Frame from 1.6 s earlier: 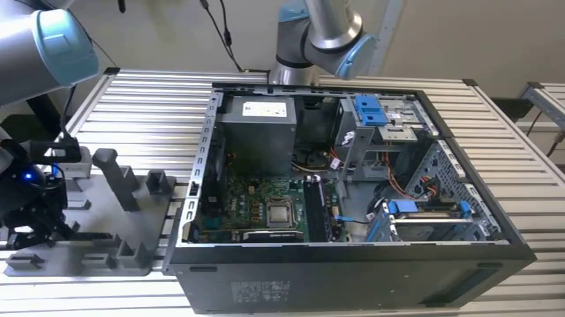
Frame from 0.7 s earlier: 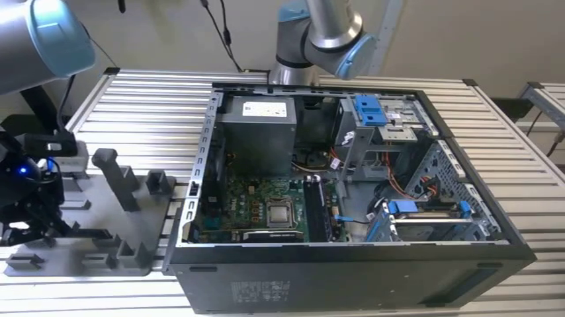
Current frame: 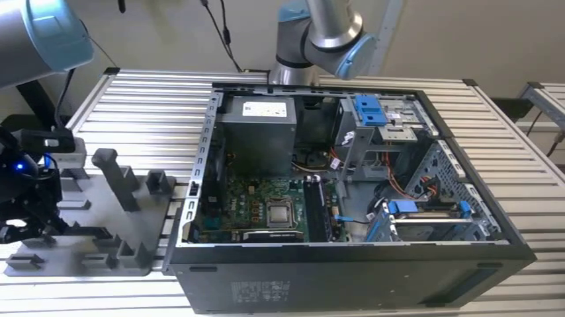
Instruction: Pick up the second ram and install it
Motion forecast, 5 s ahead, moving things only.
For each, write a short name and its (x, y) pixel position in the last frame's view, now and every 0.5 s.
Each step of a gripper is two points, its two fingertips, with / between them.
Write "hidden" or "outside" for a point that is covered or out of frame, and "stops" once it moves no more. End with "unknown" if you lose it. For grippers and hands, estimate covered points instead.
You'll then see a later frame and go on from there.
RAM stick: (63, 232) (61, 229) (59, 227) (58, 226) (56, 224) (55, 222) (53, 220) (51, 218) (49, 217) (48, 214) (46, 212)
gripper: (59, 233)/(58, 236) (58, 232)/(56, 234) (56, 230)/(55, 233) (54, 228)/(53, 231) (53, 227)/(51, 229) (51, 225)/(49, 227) (49, 223)/(48, 226) (48, 222)/(46, 224) (46, 220)/(45, 222) (44, 218)/(42, 220) (41, 215)/(40, 218)

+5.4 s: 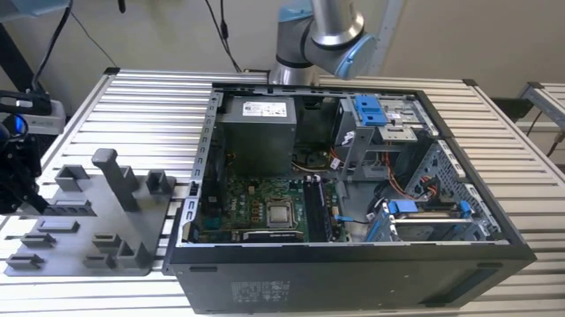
RAM stick: (44, 210) (42, 207) (39, 205) (37, 203) (34, 200) (31, 197) (28, 194) (25, 190) (22, 186) (19, 182) (15, 178)
gripper: (39, 213)/(37, 215) (36, 210)/(35, 213) (34, 208)/(32, 211) (32, 206)/(30, 208) (29, 203)/(27, 206) (26, 200)/(24, 203) (23, 197)/(21, 199) (19, 193)/(18, 196) (16, 190)/(14, 192) (12, 186)/(10, 188) (7, 181)/(5, 184)

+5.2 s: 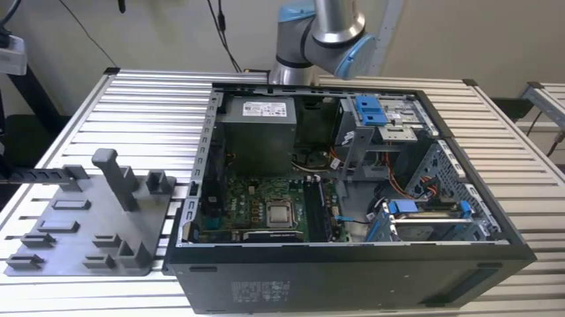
RAM stick: (13, 176) (9, 171) (4, 166) (0, 161) (0, 156) (0, 152) (0, 147) (0, 143) stops
gripper: (6, 179)/(4, 182) (1, 175)/outside outside outside outside outside outside outside stops

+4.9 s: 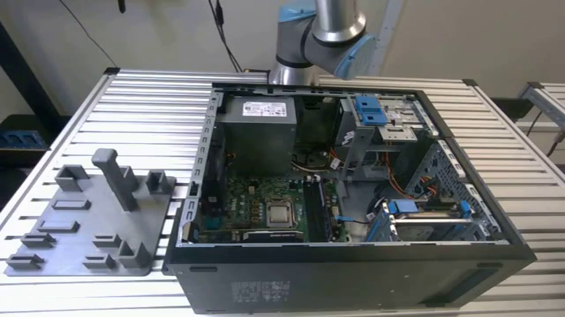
RAM stick: (0, 139) (2, 139) (5, 140) (7, 140) (10, 140) (19, 140) (29, 140) (39, 140) (49, 140) (59, 140) (69, 140)
gripper: outside outside outside outside outside (10, 142)/(7, 145) (19, 142)/(17, 145) (29, 142)/(27, 145) (39, 142)/(37, 145) (50, 142)/(48, 145) (60, 142)/(59, 144)

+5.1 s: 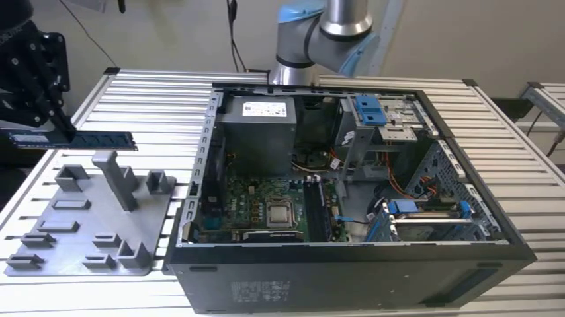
RAM stick: (72, 140) (83, 140) (94, 140) (104, 140) (112, 140) (120, 140) (127, 140) (134, 140) (142, 140) (148, 140) (155, 140)
gripper: (63, 142)/(61, 144) (73, 142)/(71, 144) (85, 142)/(83, 144) (95, 141)/(94, 144) (104, 141)/(103, 144) (112, 141)/(111, 144) (119, 141)/(118, 144) (126, 141)/(125, 144) (133, 141)/(132, 144) (140, 141)/(139, 144) (147, 141)/(146, 144)

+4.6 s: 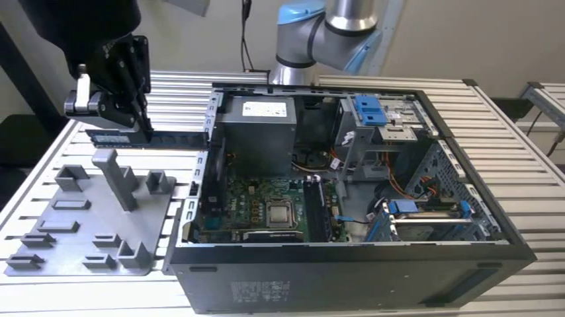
RAM stick: (149, 140) (156, 140) (163, 140) (169, 140) (175, 140) (182, 140) (188, 140) (194, 140) (201, 140) (207, 140) (213, 140)
gripper: (141, 141)/(140, 144) (148, 141)/(147, 144) (155, 141)/(154, 144) (161, 141)/(160, 143) (168, 141)/(167, 143) (175, 141)/(174, 143) (181, 141)/(180, 143) (187, 140)/(187, 143) (193, 140)/(193, 143) (200, 140)/(199, 143) (205, 140)/(205, 143)

